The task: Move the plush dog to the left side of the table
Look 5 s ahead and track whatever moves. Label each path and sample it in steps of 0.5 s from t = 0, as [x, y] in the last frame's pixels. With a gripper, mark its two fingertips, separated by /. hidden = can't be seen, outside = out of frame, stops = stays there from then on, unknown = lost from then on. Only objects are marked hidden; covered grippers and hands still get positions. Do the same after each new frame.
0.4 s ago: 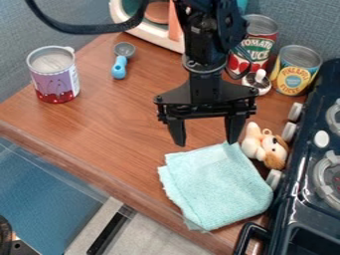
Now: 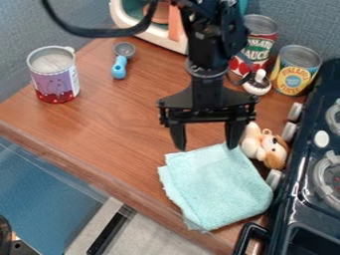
plush dog: [265, 146] [266, 145] [266, 144] [267, 143] [263, 146] [258, 149] [244, 136] [216, 99] [183, 58] [165, 54] [169, 64]
black robot gripper: [182, 150]/[232, 149] [202, 146]/[249, 147] [222, 143]/[266, 146] [242, 140]/[283, 145] [246, 140]/[277, 144] [245, 141]/[264, 143] [233, 127]/[245, 128] [205, 90]/[217, 91] [169, 48]/[181, 49] [152, 47]/[163, 45] [153, 59]/[170, 56]

